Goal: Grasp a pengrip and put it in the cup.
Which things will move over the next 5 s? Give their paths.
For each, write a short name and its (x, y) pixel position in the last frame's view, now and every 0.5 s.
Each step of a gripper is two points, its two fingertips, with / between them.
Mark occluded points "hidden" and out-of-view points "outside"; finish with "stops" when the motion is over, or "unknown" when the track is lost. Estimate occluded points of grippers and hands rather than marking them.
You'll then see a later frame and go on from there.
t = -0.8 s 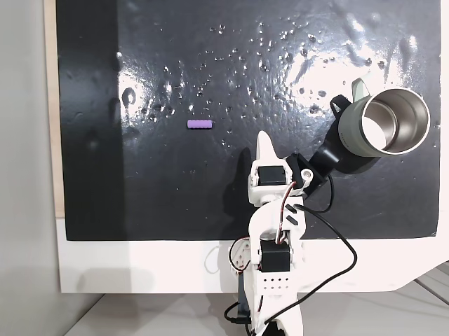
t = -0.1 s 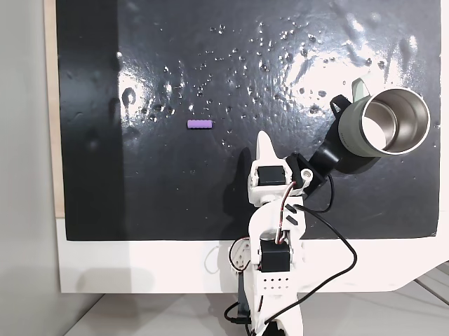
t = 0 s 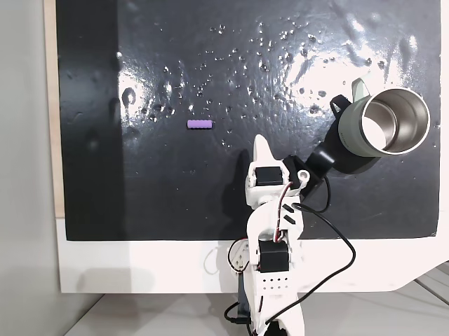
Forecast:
purple pen grip: (200, 124) (200, 124) (200, 124) (200, 124) hidden hidden hidden hidden hidden (278, 114) (372, 131)
gripper: (264, 138)/(264, 138) (237, 143)/(237, 143) (212, 152)/(215, 137) (210, 127)/(215, 106) (210, 124)/(216, 103) (205, 131)/(212, 108) (203, 130)/(208, 112) (201, 136)/(201, 134) (185, 112)/(185, 111) (252, 113)/(252, 112) (389, 138)/(389, 137)

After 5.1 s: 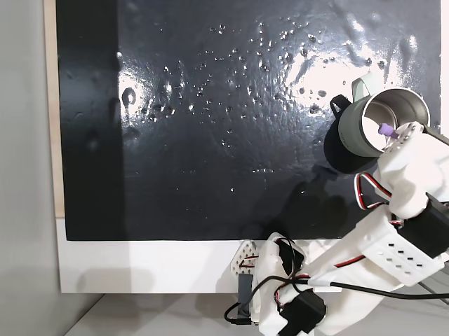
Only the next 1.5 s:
purple pen grip: (395, 135) (382, 127) (373, 122) (370, 122)
gripper: (399, 136)/(400, 135) (415, 131)/(416, 130) (409, 132)/outside unknown

